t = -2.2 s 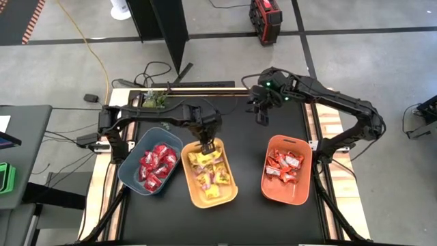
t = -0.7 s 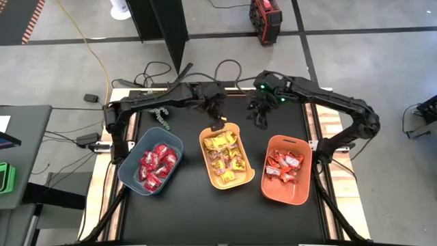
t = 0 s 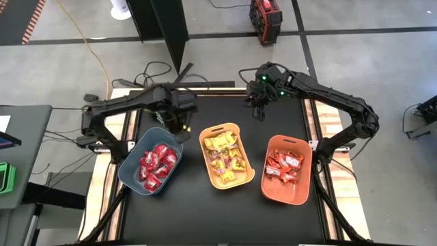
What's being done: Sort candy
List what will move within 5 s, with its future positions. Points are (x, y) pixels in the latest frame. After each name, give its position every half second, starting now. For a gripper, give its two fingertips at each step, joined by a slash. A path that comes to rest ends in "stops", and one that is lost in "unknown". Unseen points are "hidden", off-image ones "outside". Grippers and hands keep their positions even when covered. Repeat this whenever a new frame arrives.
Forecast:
blue bin of red candies: (150, 161) (150, 161) (155, 159) (164, 153) (174, 147) (174, 147) (174, 147) (173, 147) (172, 150) (178, 150) (180, 150)
robot's left gripper: (177, 132)/(178, 132) (179, 141)/(178, 149) (187, 142)/(187, 146) (201, 131)/(202, 133) (195, 119)/(198, 121) (166, 123)/(169, 125) (158, 135)/(158, 135) (156, 133)/(156, 133) (149, 140)/(149, 140) (162, 134)/(162, 134) (154, 141)/(154, 141)

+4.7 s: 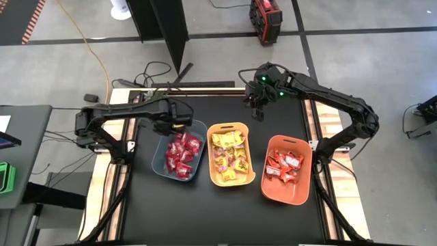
blue bin of red candies: (180, 150) (180, 150) (190, 151) (198, 150) (204, 150) (209, 153) (211, 156) (211, 156) (211, 161) (211, 162) (210, 164)
yellow bin of yellow candies: (230, 154) (230, 154) (234, 154) (240, 154) (246, 155) (251, 157) (254, 160) (254, 161) (255, 173) stops
orange bin of orange candies: (287, 169) (287, 169) (287, 169) (287, 170) (290, 171) (295, 172) (297, 172) (298, 173) stops
robot's left gripper: (161, 132)/(161, 132) (157, 148)/(157, 148) (168, 157)/(168, 157) (170, 148)/(170, 148) (185, 144)/(185, 144) (190, 148)/(190, 148) (191, 156)/(191, 156) (191, 153)/(191, 153) (191, 158)/(191, 158) (190, 163)/(190, 163) (190, 162)/(190, 162)
robot's right gripper: (242, 107)/(242, 101) (242, 107)/(242, 101) (249, 111)/(249, 107) (261, 109)/(261, 108) (260, 106)/(260, 106) (256, 119)/(256, 119) (254, 117)/(254, 117) (252, 127)/(252, 127) (251, 141)/(251, 141) (245, 139)/(245, 139) (226, 131)/(226, 131)

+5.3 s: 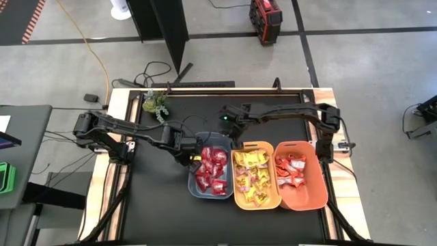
robot's left gripper: (190, 162)/(190, 162) (190, 168)/(190, 169) (190, 170)/(190, 170) (182, 166)/(188, 170) (179, 125)/(184, 130) (198, 122)/(199, 122) (202, 119)/(202, 119) (197, 125)/(197, 125) (183, 136)/(183, 136) (172, 137)/(172, 137) (172, 138)/(172, 138)
robot's right gripper: (226, 138)/(226, 138) (225, 143)/(225, 143) (218, 133)/(218, 132) (221, 117)/(222, 115) (237, 115)/(237, 115) (264, 112)/(264, 112) (281, 115)/(281, 115) (276, 129)/(276, 129) (274, 137)/(274, 137) stops

